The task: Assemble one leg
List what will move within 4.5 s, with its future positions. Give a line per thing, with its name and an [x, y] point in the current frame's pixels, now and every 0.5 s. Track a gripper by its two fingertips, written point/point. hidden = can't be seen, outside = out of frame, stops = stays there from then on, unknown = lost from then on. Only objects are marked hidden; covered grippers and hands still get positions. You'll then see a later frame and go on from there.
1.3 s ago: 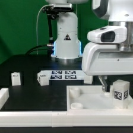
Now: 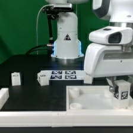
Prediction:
white table leg with tags: [121, 95] [122, 95] [121, 95] [121, 95] [121, 95] [120, 95] [119, 95] [120, 95] [120, 95] [116, 95]
white square tabletop: [99, 100] [99, 99] [99, 99] [99, 100] [99, 100] [99, 99] [97, 99] [98, 99] [98, 99] [96, 98]
gripper: [117, 92]/[127, 91] [117, 91]/[129, 94] [115, 90]/outside [109, 92]/outside [114, 90]/[132, 87] [117, 90]/[125, 86] [119, 89]/[123, 87] [118, 88]/[127, 88] [117, 87]/[130, 88] [111, 85]/[124, 88]

